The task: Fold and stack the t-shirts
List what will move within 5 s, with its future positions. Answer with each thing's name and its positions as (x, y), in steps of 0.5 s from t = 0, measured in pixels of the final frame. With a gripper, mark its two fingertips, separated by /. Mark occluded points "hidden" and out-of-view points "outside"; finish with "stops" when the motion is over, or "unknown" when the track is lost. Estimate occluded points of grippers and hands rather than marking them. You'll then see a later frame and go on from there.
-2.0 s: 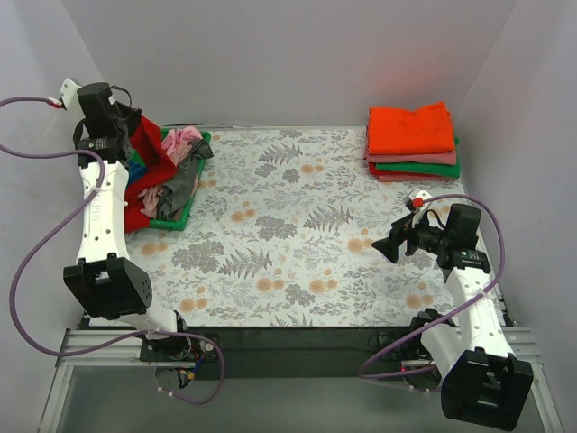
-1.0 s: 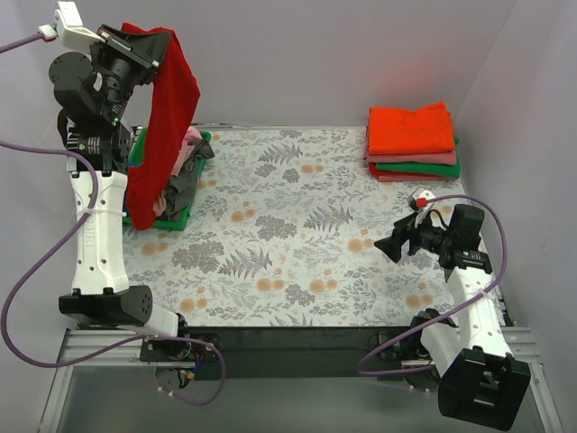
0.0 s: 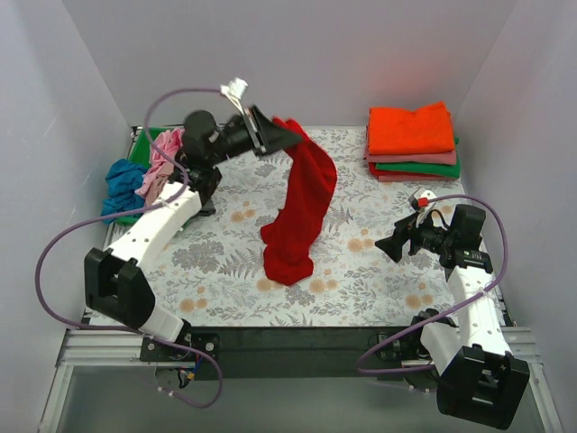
red t-shirt: (300, 206) (309, 236) (309, 236) (309, 236) (309, 236) (309, 233) (308, 218) (306, 236) (309, 240) (345, 215) (337, 227)
robot's left gripper: (300, 137)/(301, 136) (260, 181)/(287, 183) (257, 277)/(277, 271) (271, 286)/(293, 293) (282, 274)/(298, 284) (290, 273)/(292, 274) (301, 228)/(303, 230) (290, 229)/(292, 229) (297, 225)/(299, 225) (310, 224)/(312, 225) (384, 208)/(385, 210)
robot's right gripper: (376, 241)/(395, 223) (374, 245)/(391, 226) (351, 258)/(353, 229) (331, 243)/(328, 220) (329, 234)/(329, 225) (331, 223)/(331, 223) (311, 124)/(325, 110) (334, 239)/(337, 218) (336, 261)/(336, 261) (390, 159)/(390, 159) (445, 65)/(445, 65)

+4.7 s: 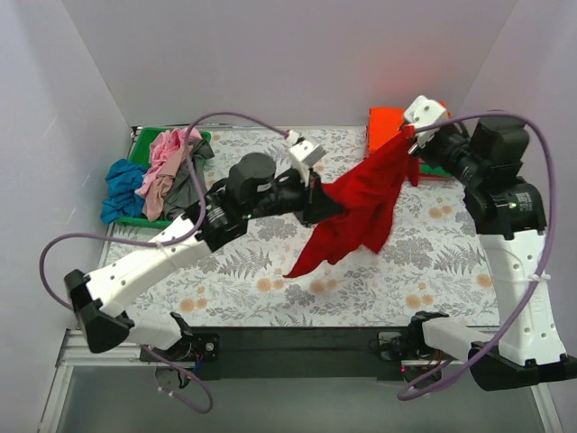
red t-shirt: (359, 206) (324, 239) (293, 269) (291, 272) (290, 272) (290, 272) (290, 272) (291, 269) (296, 257) (297, 263) (300, 272)
robot's left gripper: (342, 208)/(344, 209) (359, 218)/(360, 219) (241, 277)/(255, 268) (256, 263)/(282, 261) (264, 221)/(285, 221) (265, 215)/(281, 216) (269, 218)/(271, 218) (268, 200)/(269, 200) (254, 179)/(255, 179) (226, 204)/(228, 203) (227, 229)/(228, 228)
robot's right gripper: (412, 127)/(412, 127) (404, 81)/(404, 81) (291, 190)/(302, 163) (356, 259)/(364, 237) (360, 245)/(370, 232) (359, 246)/(365, 239) (358, 247)/(360, 245) (363, 227)/(363, 227) (370, 214)/(370, 214) (383, 253)/(383, 252) (377, 241)/(384, 232)

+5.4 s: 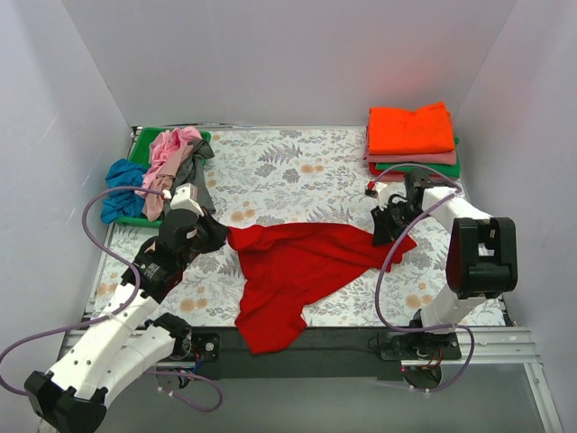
red t-shirt: (300, 272) (303, 248) (302, 196) (296, 225) (300, 238) (311, 247) (311, 247) (310, 247) (305, 212) (299, 172) (303, 208)
robot's left gripper: (226, 228)/(228, 227) (224, 217)/(226, 217) (183, 169)/(184, 170) (165, 158)/(166, 158) (213, 163)/(232, 152) (283, 249)/(299, 256) (291, 312)/(309, 330) (296, 310)/(303, 317) (283, 261)/(285, 262) (249, 114)/(252, 115) (253, 198)/(255, 199)
robot's right gripper: (373, 244)/(374, 243) (385, 203)/(385, 203) (418, 154)/(418, 154) (415, 158)/(415, 158) (372, 169)/(385, 159) (376, 251)/(386, 241) (373, 249)/(385, 242) (377, 241)/(384, 239) (382, 177)/(382, 177) (392, 106)/(392, 106) (380, 201)/(380, 201)

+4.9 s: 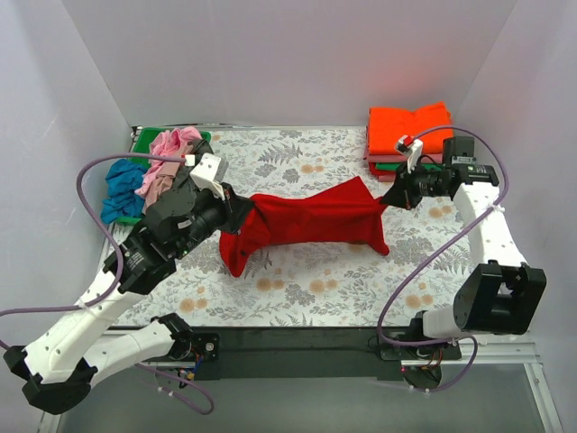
red t-shirt: (302, 221) (306, 165) (305, 224) (304, 268) (303, 280) (303, 283) (303, 283) (305, 283) (309, 282) stops
robot's left gripper: (251, 199)/(254, 200) (247, 116)/(250, 116) (235, 189)/(237, 190) (245, 292)/(259, 298) (231, 269)/(255, 262) (219, 232)/(243, 224) (213, 232)/(237, 223) (212, 236)/(236, 226) (212, 232)/(233, 223) (224, 214)/(238, 209) (227, 206)/(238, 202)
robot's right gripper: (381, 199)/(381, 199) (382, 115)/(382, 115) (401, 181)/(401, 181) (399, 257)/(411, 237) (388, 244)/(401, 234) (370, 215)/(382, 207) (369, 205)/(377, 201) (382, 211)/(382, 211) (402, 219)/(402, 219) (412, 220)/(412, 220) (412, 220)/(412, 220)

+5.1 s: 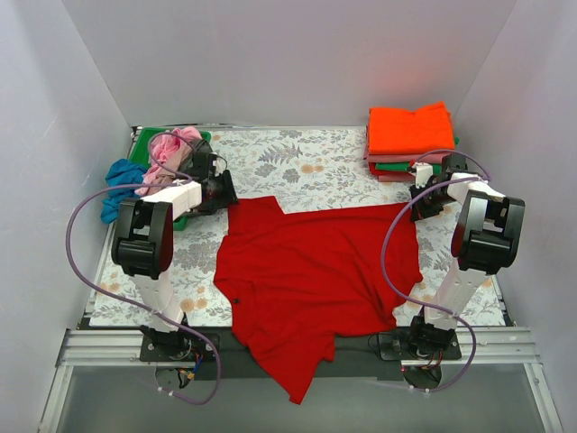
red t-shirt: (314, 281) (314, 281) (314, 281) (314, 281) (314, 281) (314, 281) (314, 281) (313, 271) (312, 234) (316, 175) (318, 228)
robot's left gripper: (226, 206)/(237, 202) (227, 201)/(233, 199) (229, 201)/(231, 201) (228, 203)/(230, 203) (228, 202)/(230, 202) (229, 202)/(230, 202) (229, 202)/(231, 201) (220, 174)/(222, 174) (194, 131)/(196, 130) (97, 84)/(99, 84) (77, 82)/(79, 84)
robot's right gripper: (412, 220)/(412, 220) (412, 220)/(412, 220) (412, 221)/(412, 221) (409, 203)/(415, 201) (403, 204)/(409, 203) (405, 206)/(410, 205) (405, 205)/(405, 205) (413, 186)/(413, 186) (460, 123)/(460, 123) (557, 103)/(557, 103) outside

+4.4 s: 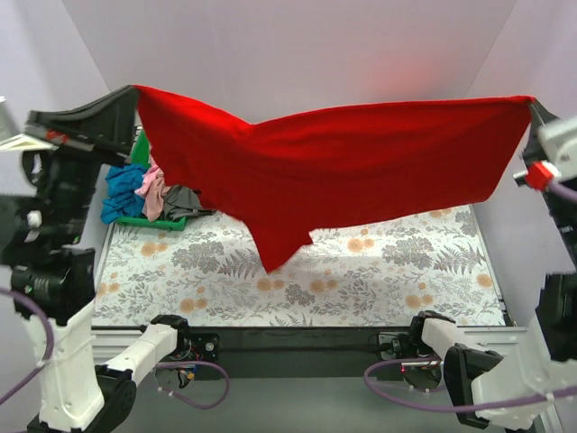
red t-shirt: (316, 165) (318, 219) (320, 272) (318, 283) (314, 265) (314, 260) (314, 262) (314, 264) (314, 267) (315, 271) (316, 274)
robot's left gripper: (132, 83)/(134, 84) (53, 90)/(55, 92) (209, 129)/(210, 129) (227, 177)/(228, 177) (224, 156)/(225, 156) (229, 151)/(230, 151) (228, 164)/(229, 164) (228, 181)/(230, 181) (228, 193)/(229, 193) (229, 205)/(230, 204) (235, 221)/(236, 221)
robot's right gripper: (534, 95)/(534, 95) outside (461, 139)/(461, 139) (404, 185)/(404, 185) (402, 161)/(402, 161) (404, 161)/(404, 161) (400, 172)/(400, 172) (404, 175)/(404, 175) (407, 181)/(407, 181) (410, 186)/(410, 186) (412, 188)/(412, 188)

